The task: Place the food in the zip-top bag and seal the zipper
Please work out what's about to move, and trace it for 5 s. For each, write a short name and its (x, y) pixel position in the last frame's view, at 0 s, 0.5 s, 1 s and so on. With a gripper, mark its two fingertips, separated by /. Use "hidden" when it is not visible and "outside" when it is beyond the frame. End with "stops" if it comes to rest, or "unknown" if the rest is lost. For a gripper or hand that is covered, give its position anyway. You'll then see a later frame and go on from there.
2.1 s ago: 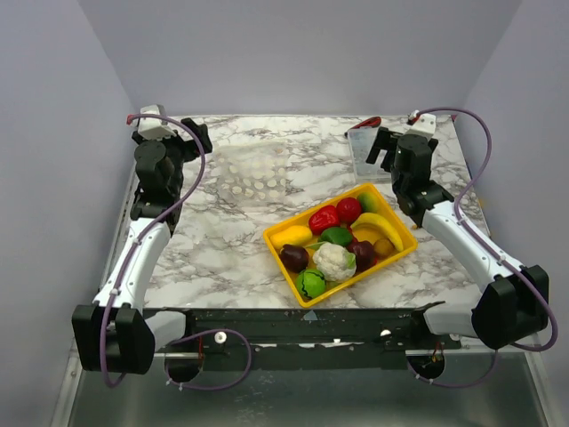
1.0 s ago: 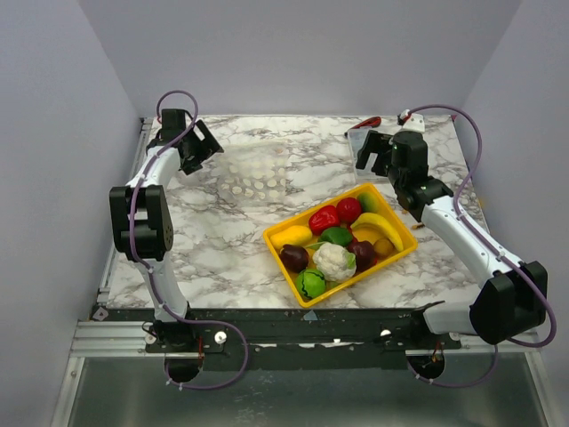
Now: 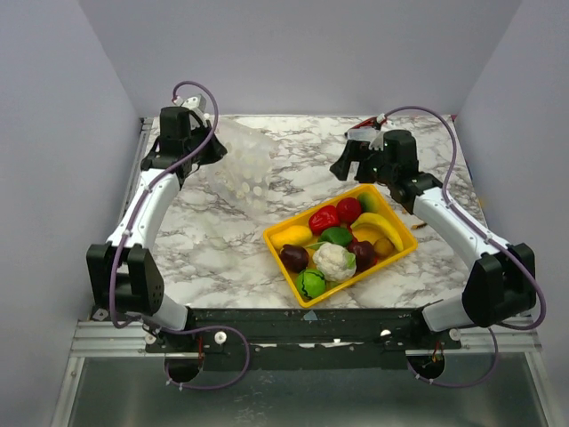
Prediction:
clear dotted zip-top bag: (240, 165) (270, 184) (280, 197) (284, 207) (284, 208) (284, 204) (289, 184) (280, 179) (264, 178) (247, 189) (231, 211)
robot's left gripper: (224, 150)/(224, 150) (246, 190)/(246, 190) (257, 195)/(257, 195) (258, 196)/(258, 196) (257, 195)/(257, 195) (256, 193)/(256, 193) (224, 161)/(248, 174) (233, 179)/(256, 183) (241, 183)/(252, 186) (216, 180)/(216, 180) (222, 195)/(224, 196)
robot's right gripper: (332, 168)/(357, 169) (314, 158)/(333, 150) (307, 176)/(315, 167) (313, 193)/(320, 181) (305, 201)/(309, 192) (301, 193)/(301, 193) (302, 176)/(302, 176) (280, 171)/(280, 171) (274, 167)/(274, 167) (270, 184)/(270, 184) (246, 198)/(246, 198)

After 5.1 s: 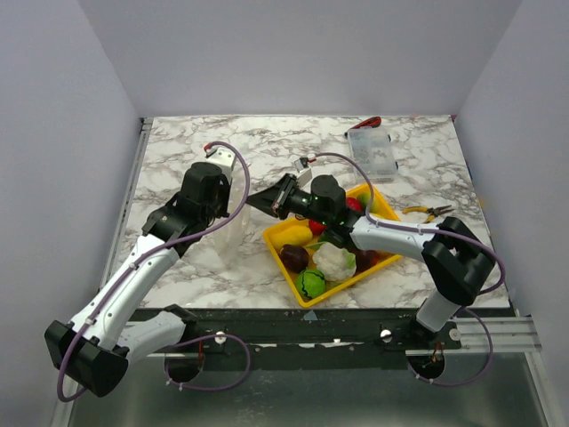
clear dotted zip-top bag: (229, 213) (209, 213) (217, 220) stops
dark purple eggplant: (294, 258) (294, 258) (294, 258) (295, 258) (296, 256) (291, 244) (268, 224) (242, 212) (227, 226) (211, 237) (211, 237)
robot's left gripper: (222, 196)/(223, 196) (202, 188)/(202, 188) (212, 203)/(212, 203) (217, 202)/(217, 202) (217, 201)/(217, 201) (219, 201)/(219, 201) (223, 202)/(223, 202) (222, 199)/(222, 199) stops
robot's right gripper: (246, 198)/(246, 198) (250, 203)/(250, 203) (262, 219)/(273, 217) (285, 252)/(303, 238) (289, 264)/(308, 248) (285, 244)/(301, 232) (263, 227)/(275, 219) (240, 215)/(251, 208) (226, 228)/(246, 216) (234, 220)/(257, 209) (275, 249)/(297, 233)

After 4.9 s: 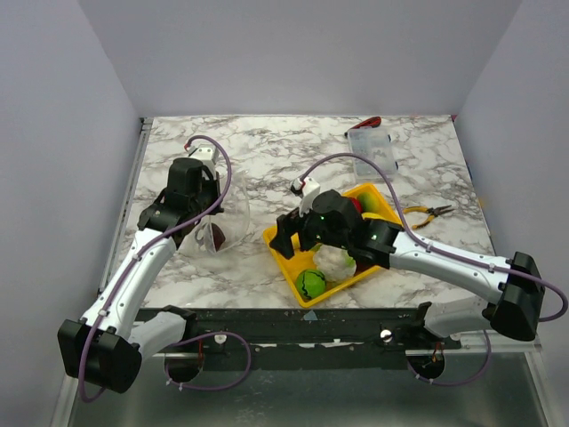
small green striped watermelon: (310, 284) (310, 284) (310, 284) (310, 277) (288, 248) (257, 220) (235, 220) (224, 216) stops
white cauliflower with green leaves: (334, 262) (334, 262) hidden hidden hidden (322, 272) stops
robot's right gripper: (271, 243)/(292, 227) (294, 279)/(319, 271) (297, 278)/(323, 274) (302, 273)/(323, 270) (293, 244)/(312, 242) (251, 213)/(266, 209) (226, 210)/(251, 202) (236, 211)/(264, 202) (312, 206)/(340, 206) (341, 219)/(367, 224) (321, 229)/(349, 229)

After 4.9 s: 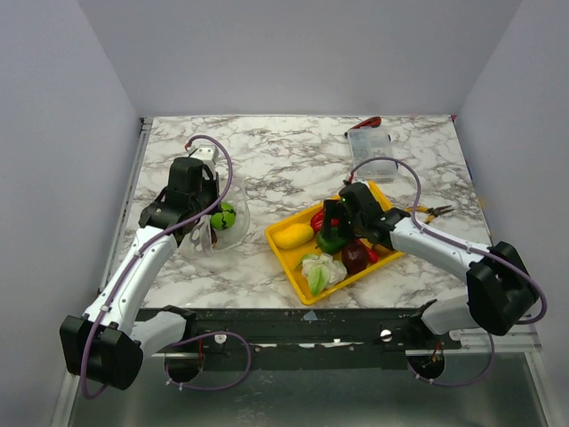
green bell pepper: (333, 240) (333, 239) (327, 233) (291, 213) (245, 214) (240, 212) (235, 211) (243, 223) (230, 232) (221, 237) (221, 237)
robot's right gripper: (323, 230)/(352, 230) (318, 233)/(345, 231) (322, 223)/(338, 222) (277, 204)/(290, 201) (234, 205)/(244, 199) (214, 208)/(238, 198) (219, 210)/(239, 201) (228, 225)/(248, 214) (221, 232)/(247, 217) (234, 223)/(260, 210) (300, 221)/(329, 215)

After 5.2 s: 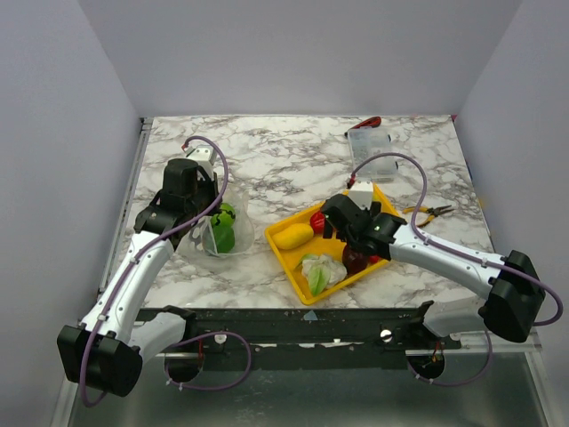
dark red apple: (355, 258) (354, 258) (354, 259) hidden (260, 234) (239, 230) (234, 237) stops
robot's right gripper: (331, 225)/(361, 227) (343, 248)/(373, 251) (341, 243)/(363, 243) (300, 222)/(319, 220) (248, 227)/(260, 220) (232, 227)/(245, 221) (236, 225)/(257, 217) (292, 214)/(318, 212) (374, 227)/(395, 236) (375, 232)/(394, 242) (376, 237)/(389, 243)

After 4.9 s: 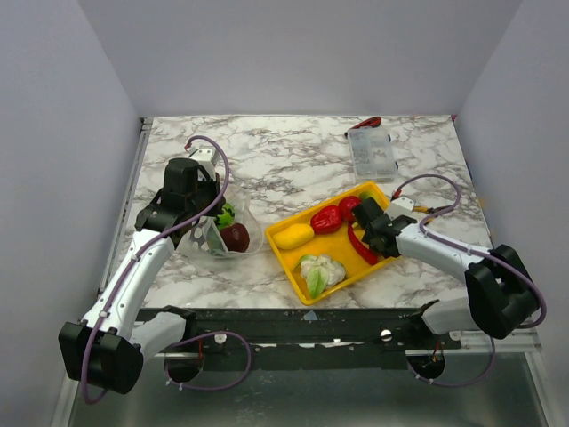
clear dotted zip-top bag: (218, 226) (218, 226) (218, 226) (218, 226) (218, 226) (218, 225) (219, 219) (217, 214) (215, 224) stops
dark purple eggplant: (202, 236) (202, 236) (202, 236) (202, 236) (202, 235) (202, 234) (210, 232) (216, 229) (205, 232) stops
green bell pepper: (218, 238) (218, 238) (218, 238) (218, 238) (218, 238) (218, 238) (228, 235) (235, 230) (224, 232) stops
dark red apple: (234, 237) (234, 237) (234, 237) (234, 237) (234, 236) (236, 235) (229, 238) (216, 243) (212, 246) stops
small brown potato: hidden (363, 231) (305, 219) (241, 224) (224, 233) (215, 240) (223, 243) (236, 246) hidden hidden hidden
robot's left gripper: (225, 199)/(225, 199) (225, 199)/(225, 199) (225, 199)/(225, 199) (224, 199)/(224, 199) (223, 198)/(223, 198) (223, 198)/(223, 198) (217, 197)/(217, 197) (202, 208)/(202, 208) (201, 196)/(201, 196) (203, 200)/(203, 200) (208, 200)/(208, 200)
robot's right gripper: (376, 238)/(390, 244) (365, 229)/(378, 234) (297, 214)/(305, 215) (232, 227)/(239, 225) (223, 229)/(240, 224) (244, 225)/(263, 218) (235, 213)/(235, 213) (227, 219)/(227, 219) (225, 215)/(230, 214) (262, 208)/(281, 203) (323, 199)/(348, 203)

